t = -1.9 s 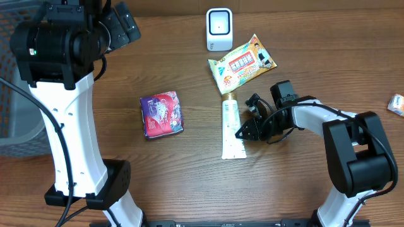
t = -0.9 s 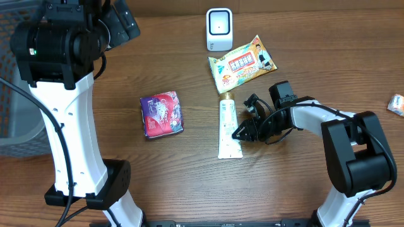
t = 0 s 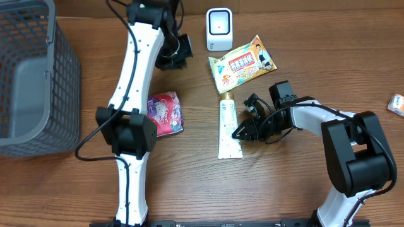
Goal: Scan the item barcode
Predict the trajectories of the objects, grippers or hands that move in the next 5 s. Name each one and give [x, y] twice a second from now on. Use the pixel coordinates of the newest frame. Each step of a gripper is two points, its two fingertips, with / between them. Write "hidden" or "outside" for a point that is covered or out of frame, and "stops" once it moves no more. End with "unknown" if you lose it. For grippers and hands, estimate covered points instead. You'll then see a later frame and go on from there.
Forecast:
white tube with gold cap: [229, 127] [229, 127] [229, 127] [229, 128] [230, 132] [226, 132] [225, 134] [225, 138] [225, 139] [216, 139] [228, 137]
yellow wet wipes pack: [242, 65] [242, 65] [244, 64] [246, 64] [250, 66] [250, 66] [251, 67] [247, 74] [251, 72] stops
robot's left gripper: [185, 67]/[185, 67] [208, 83]/[208, 83] [217, 88]/[217, 88] [222, 90]/[222, 90] [229, 96]/[229, 96] [228, 97]/[228, 97] [227, 99]/[227, 99] [194, 112]/[194, 112] [230, 117]/[230, 117] stops
robot's right gripper: [233, 137]/[239, 136] [233, 137]/[239, 136] [233, 137]/[239, 136] [233, 137]/[239, 136] [229, 137]/[239, 136] [228, 137]/[236, 138] [228, 137]/[239, 141] [228, 137]/[239, 142] [228, 135]/[238, 143] [219, 139]/[223, 143] [235, 133]/[237, 135]

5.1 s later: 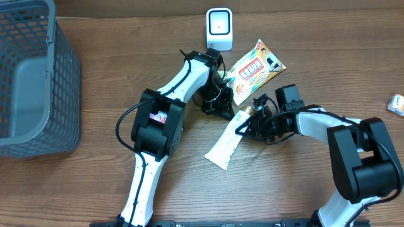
white tube with gold cap: [232, 137] [231, 134] [232, 128] [233, 126] [232, 124] [231, 132] [236, 130] stops
robot's left gripper: [231, 117]/[232, 117] [229, 115]/[233, 114] [219, 110]/[242, 103] [220, 110]/[240, 104] [230, 105]/[231, 105] [228, 104]/[228, 104] [228, 104]/[228, 104] [228, 104]/[228, 104] [229, 105]/[229, 105] [232, 107]/[232, 107] [232, 107]/[232, 107]
robot's right gripper: [237, 134]/[239, 135] [235, 128]/[236, 128] [239, 126]/[239, 126] [241, 126]/[241, 126] [240, 120]/[240, 120] [236, 119]/[236, 119] [247, 123]/[255, 129] [261, 109]/[276, 123] [239, 93]/[253, 106] [246, 92]/[256, 103] [258, 110]/[268, 124]

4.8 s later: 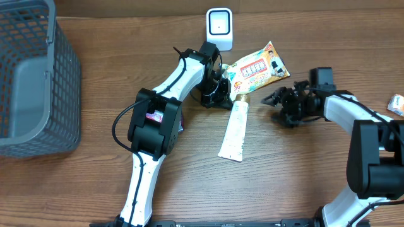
white tube with gold cap: [236, 128] [236, 128] [232, 127] [232, 122] [234, 123] [229, 122] [233, 128] [236, 133] [238, 137] stops
robot's left gripper: [232, 107]/[232, 107] [232, 107]/[232, 107] [232, 107]/[232, 107] [232, 107]/[232, 107] [223, 105]/[242, 97] [222, 105]/[245, 95] [217, 99]/[239, 87] [214, 98]/[231, 90] [229, 103]/[233, 101] [234, 106]/[237, 105] [227, 108]/[244, 101]
robot's right gripper: [261, 103]/[271, 117] [245, 115]/[252, 126] [233, 126]/[238, 132] [235, 123]/[236, 123] [238, 125]/[238, 125] [234, 126]/[234, 126] [240, 132]/[240, 132] [239, 130]/[248, 135] [236, 131]/[245, 139] [229, 133]/[237, 141] [234, 136]/[235, 137]

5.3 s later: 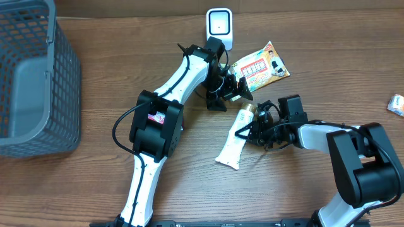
white tube with gold cap: [238, 136] [242, 135] [235, 119] [227, 110] [230, 104] [242, 78] [259, 26] [239, 9] [234, 21] [238, 19] [241, 17]
robot's left gripper: [227, 109]/[251, 98] [201, 79]/[225, 69] [171, 44]/[198, 33] [160, 41]/[186, 29] [158, 42]/[185, 30] [157, 42]/[184, 31] [142, 48]/[170, 36] [127, 51]/[155, 38] [126, 53]/[154, 40] stops
robot's right gripper: [237, 136]/[238, 136] [242, 138]/[243, 138] [235, 119]/[236, 119] [225, 108]/[226, 108] [226, 109]/[227, 109] [246, 74]/[247, 74] [260, 36]/[261, 36] [240, 11]/[241, 10] [235, 23]/[235, 23] [239, 18]/[239, 17] [243, 18]/[243, 17]

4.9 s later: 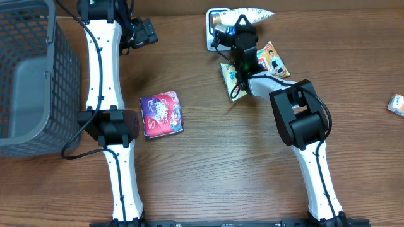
white tube with gold cap: [241, 17] [239, 18] [257, 24] [319, 83] [369, 126] [386, 138] stops
yellow wet wipes pack: [255, 71] [255, 71] [255, 71] [255, 71] [255, 71] [255, 71] [255, 71] [255, 71] [256, 70] [256, 69] [244, 85]
robot's left gripper: [125, 53]/[153, 41] [125, 54]/[153, 42] [125, 57]/[153, 45] [139, 57]/[166, 45] [156, 56]/[183, 47] [156, 55]/[183, 48] [129, 54]/[156, 44] [126, 55]/[152, 44] stops
robot's right gripper: [243, 18]/[244, 17] [239, 21]/[239, 20] [256, 7]/[257, 6] [315, 78]/[316, 78] [375, 121]/[378, 123] [355, 93]/[382, 115] [246, 79]/[278, 75] [218, 88]/[244, 81] [223, 84]/[247, 78] [240, 88]/[240, 88] [220, 82]/[220, 82]

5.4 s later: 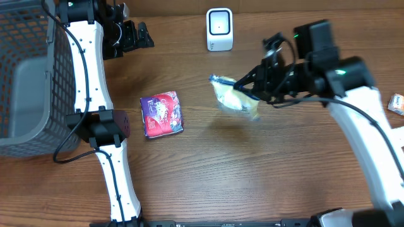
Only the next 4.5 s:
yellow wet wipes pack: [235, 97] [210, 123] [213, 116] [232, 95] [202, 137] [211, 127] [204, 134] [198, 140] stops
robot's left gripper: [125, 54]/[152, 44] [125, 54]/[152, 44] [125, 54]/[152, 44] [125, 54]/[151, 44] [124, 55]/[151, 45] [125, 55]/[151, 45] [124, 55]/[151, 45] [140, 50]/[149, 47] [137, 14]/[137, 14] [55, 23]/[55, 23]
robot's right gripper: [234, 88]/[234, 89] [206, 117]/[206, 117] [221, 98]/[221, 98] [228, 102]/[228, 102] [213, 111]/[213, 111] [224, 105]/[235, 114] [254, 90]/[278, 104] [235, 120]/[262, 133] [265, 110]/[291, 126] [266, 111]/[293, 126]

